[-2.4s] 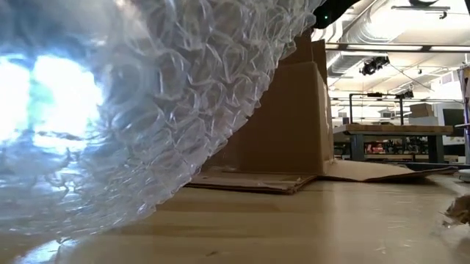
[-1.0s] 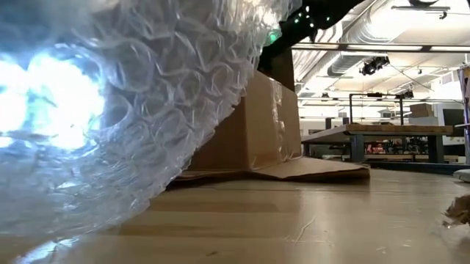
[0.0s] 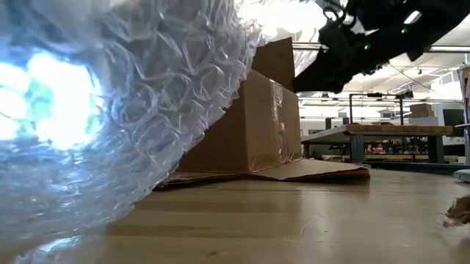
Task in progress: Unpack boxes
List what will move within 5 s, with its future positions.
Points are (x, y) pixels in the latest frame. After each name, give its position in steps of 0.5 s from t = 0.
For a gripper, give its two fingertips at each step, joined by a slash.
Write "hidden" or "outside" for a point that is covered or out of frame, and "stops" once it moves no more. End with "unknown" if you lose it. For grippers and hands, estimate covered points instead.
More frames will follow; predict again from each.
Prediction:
brown cardboard box: (224, 119) (224, 119) (209, 116) (208, 109) (207, 104) (208, 100) (209, 97) (215, 96) (238, 92) (235, 90) (232, 87)
robot's left gripper: (203, 31)/(203, 31) (181, 105)/(181, 105) (248, 43)/(248, 43) (281, 26)/(281, 26) (280, 27)/(280, 27) (278, 28)/(278, 28) (272, 36)/(272, 36) (271, 33)/(271, 33) (241, 15)/(241, 15) outside outside
robot's right gripper: (290, 83)/(292, 89) (283, 106)/(286, 110) (282, 119)/(287, 122) (293, 85)/(298, 90) outside (289, 9)/(278, 7) (280, 20)/(268, 16) (275, 29)/(263, 26) (289, 26)/(283, 26) outside outside

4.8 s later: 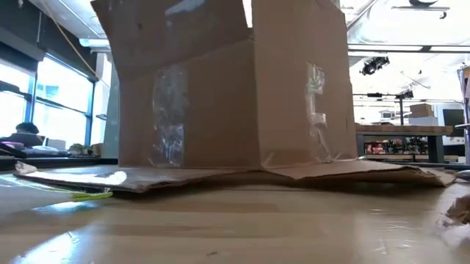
brown cardboard box: (234, 89) (232, 87) (236, 80) (238, 64) (236, 55) (233, 46) (247, 33) (275, 26) (250, 66) (199, 102) (165, 126)
robot's left gripper: outside (217, 20)/(220, 25) (192, 52)/(195, 55) outside outside outside outside outside (204, 33)/(204, 33) (166, 102)/(171, 100) (174, 35)/(179, 31)
robot's right gripper: outside outside outside outside outside outside outside outside outside (308, 21)/(308, 21) (336, 39)/(336, 39)

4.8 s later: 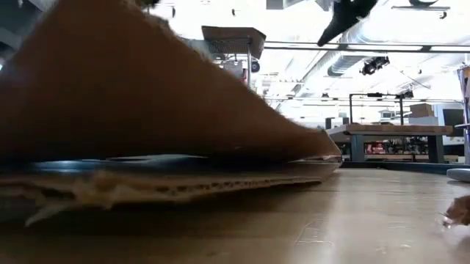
gray utility knife: (463, 175) (463, 175) (463, 175) (463, 175) (463, 175) (456, 168) (358, 60) (292, 9) (281, 17) (276, 17) hidden
robot's left gripper: (158, 68)/(165, 68) outside (134, 28)/(134, 27) (163, 9)/(163, 8) (181, 3)/(181, 2) outside outside outside outside outside outside
robot's right gripper: (317, 44)/(317, 44) (367, 10)/(367, 10) (370, 27)/(368, 30) (457, 100)/(414, 110) outside/(443, 170) outside/(458, 188) (369, 79)/(360, 82) (284, 17)/(288, 20) (273, 27)/(278, 30) (272, 33)/(278, 36) outside

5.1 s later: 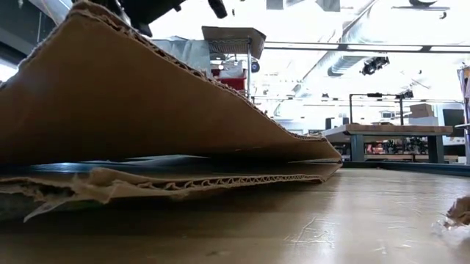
brown cardboard box: (165, 126) (165, 126) (165, 126) (165, 126) (165, 126) (165, 126) (165, 129) (165, 136) stops
robot's left gripper: outside outside outside outside outside outside (275, 114)/(277, 110) (263, 113)/(265, 93) (190, 36)/(188, 28) (145, 44)/(145, 44) (138, 41)/(138, 41)
robot's right gripper: outside outside outside outside outside outside outside (354, 44)/(354, 44) (359, 41)/(359, 41) (369, 29)/(369, 29) (369, 28)/(369, 28)

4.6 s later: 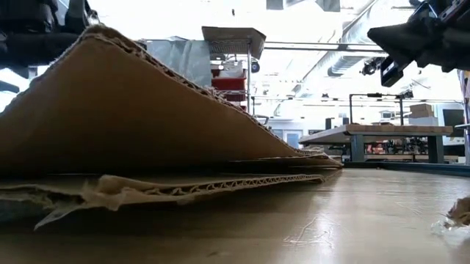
robot's left gripper: (145, 42)/(145, 42) (137, 39)/(137, 39) (119, 14)/(119, 14) (110, 10)/(110, 10) (117, 45)/(117, 45) (117, 74)/(117, 74) stops
robot's right gripper: (368, 33)/(368, 33) (370, 27)/(370, 27) (376, 8)/(376, 8) (368, 14)/(368, 14) (359, 52)/(359, 52) (363, 89)/(363, 89) stops

